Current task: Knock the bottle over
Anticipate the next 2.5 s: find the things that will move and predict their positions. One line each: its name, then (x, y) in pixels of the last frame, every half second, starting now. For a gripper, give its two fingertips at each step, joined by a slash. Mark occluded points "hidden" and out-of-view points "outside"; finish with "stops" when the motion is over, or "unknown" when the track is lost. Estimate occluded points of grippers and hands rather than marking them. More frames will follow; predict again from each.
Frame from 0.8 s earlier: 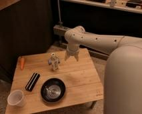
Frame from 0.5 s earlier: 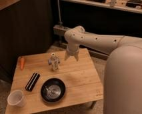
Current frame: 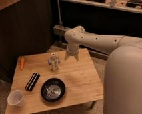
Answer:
clear plastic bottle: (55, 62) (55, 62) (55, 62) (55, 62) (52, 63) (41, 66)
robot's right gripper: (63, 58)/(75, 58) (63, 58)/(75, 58) (62, 55)/(74, 55) (61, 52)/(66, 51) (55, 57)/(56, 57) (42, 64)/(42, 64)

